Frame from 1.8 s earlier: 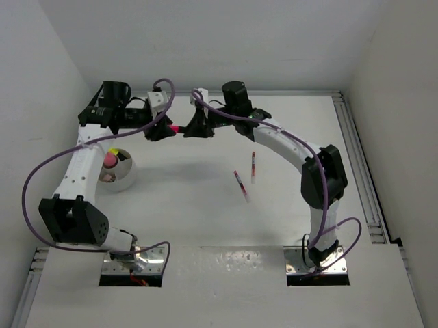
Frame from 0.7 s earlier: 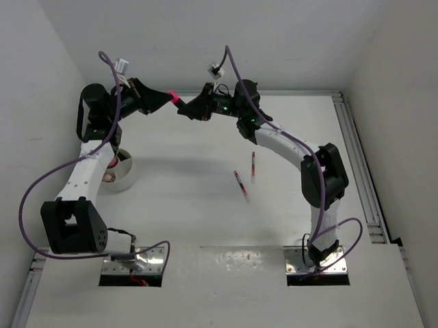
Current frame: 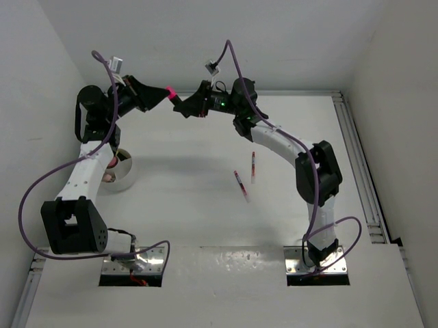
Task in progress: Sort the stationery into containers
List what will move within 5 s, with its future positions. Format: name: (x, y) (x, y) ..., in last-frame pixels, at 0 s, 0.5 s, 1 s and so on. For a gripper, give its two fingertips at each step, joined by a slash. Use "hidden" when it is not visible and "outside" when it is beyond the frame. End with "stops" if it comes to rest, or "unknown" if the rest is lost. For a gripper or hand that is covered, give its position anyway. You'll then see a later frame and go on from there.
pink and black highlighter: (176, 100) (172, 102) (169, 102) (154, 109) (112, 131) (109, 137) (114, 146) (117, 149) (119, 152) stops
robot's left gripper: (167, 90)/(169, 91) (172, 94)/(174, 95) (163, 93)/(166, 94) (148, 97)/(149, 97) (104, 122)/(107, 121) (101, 126)/(104, 125) (108, 134)/(111, 133) (111, 137)/(114, 137) (105, 133)/(115, 132) (73, 100)/(90, 102) (93, 113)/(111, 119)
robot's right gripper: (174, 108)/(174, 108) (168, 110)/(168, 110) (169, 109)/(169, 109) (175, 113)/(181, 111) (211, 117)/(220, 114) (215, 124)/(224, 120) (217, 123)/(226, 120) (218, 123)/(227, 120) (222, 132)/(231, 128) (232, 174)/(235, 172) (241, 183)/(244, 181)

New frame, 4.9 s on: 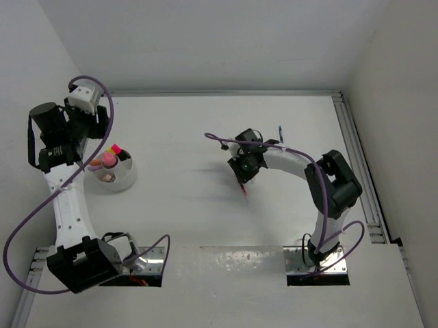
red pen with clear cap: (242, 186) (231, 184) (224, 182) hidden hidden hidden (156, 173) (131, 160) (123, 153) (127, 158) (126, 155)
robot's left gripper: (93, 114)/(110, 119) (103, 120)/(120, 130) (168, 152)/(168, 168) (205, 173)/(199, 186) (211, 179)/(206, 190) (209, 181)/(208, 184) (168, 159)/(170, 161) (139, 146)/(141, 147) (129, 139)/(131, 140) (134, 147)/(136, 149) (132, 143)/(133, 145)
robot's right gripper: (240, 181)/(244, 179) (237, 184)/(237, 184) (205, 168)/(205, 168) (195, 169)/(195, 169) (193, 170)/(193, 170) (192, 166)/(197, 175) (252, 131)/(258, 134) (252, 159)/(259, 161) (252, 156)/(259, 157) (252, 159)/(258, 161) (251, 161)/(258, 163)

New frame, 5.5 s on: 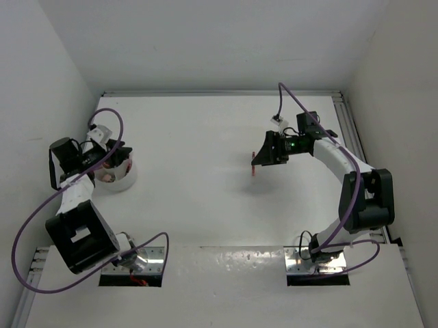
orange-red pen with clear cap: (253, 167) (253, 167) (253, 167) (254, 167) (238, 177) (226, 185) (218, 188) hidden hidden hidden (121, 153)
robot's left gripper: (124, 142)/(131, 148) (129, 118)/(140, 129) (135, 122)/(148, 133) (138, 122)/(151, 134) (184, 152)/(184, 170) (212, 181)/(204, 198) (224, 186)/(215, 202) (223, 195)/(221, 199) (209, 169)/(209, 171) (134, 124)/(137, 125) (120, 130)/(122, 131)
robot's right gripper: (252, 163)/(261, 164) (260, 163)/(267, 163) (249, 160)/(258, 159) (255, 159)/(256, 159) (236, 173)/(236, 173) (224, 180)/(224, 180) (214, 184)/(214, 184) (212, 184)/(212, 184) (226, 137)/(234, 152) (242, 142)/(249, 156) (245, 141)/(251, 154)

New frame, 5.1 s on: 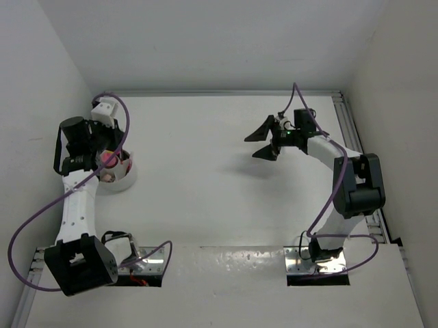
orange-red pen with clear cap: (121, 153) (121, 163) (127, 164) (128, 165) (128, 165) hidden (128, 165) stops
blue pen: (281, 139) (281, 139) (281, 139) (281, 139) (273, 142) (246, 154) (225, 168) (219, 168) (213, 171) (210, 169) (208, 170)
robot's left gripper: (120, 132)/(122, 132) (117, 142)/(122, 144) (120, 130)/(132, 137) (133, 126)/(144, 136) (137, 129)/(147, 140) (185, 161)/(183, 176) (213, 186)/(209, 195) (219, 179)/(215, 190) (218, 173)/(216, 183) (221, 178)/(220, 183) (215, 171)/(215, 174)
robot's right gripper: (245, 141)/(252, 154) (249, 141)/(256, 153) (273, 134)/(284, 137) (283, 136)/(290, 136) (280, 138)/(281, 138) (250, 153)/(250, 153) (222, 168)/(222, 168) (217, 167)/(217, 167) (213, 171)/(213, 171) (209, 169)/(209, 169) (212, 147)/(219, 162)

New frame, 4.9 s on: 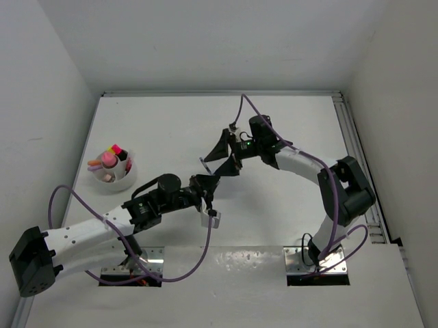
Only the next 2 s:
blue pen: (208, 170) hidden hidden (121, 161) hidden
robot's left gripper: (220, 177)/(219, 179) (169, 127)/(172, 129) (132, 133)/(136, 134) (127, 140)/(130, 141) (127, 142)/(129, 143)
robot's right gripper: (206, 160)/(213, 173) (250, 120)/(256, 135) (243, 136)/(250, 149) (243, 141)/(251, 154) (246, 141)/(255, 155)

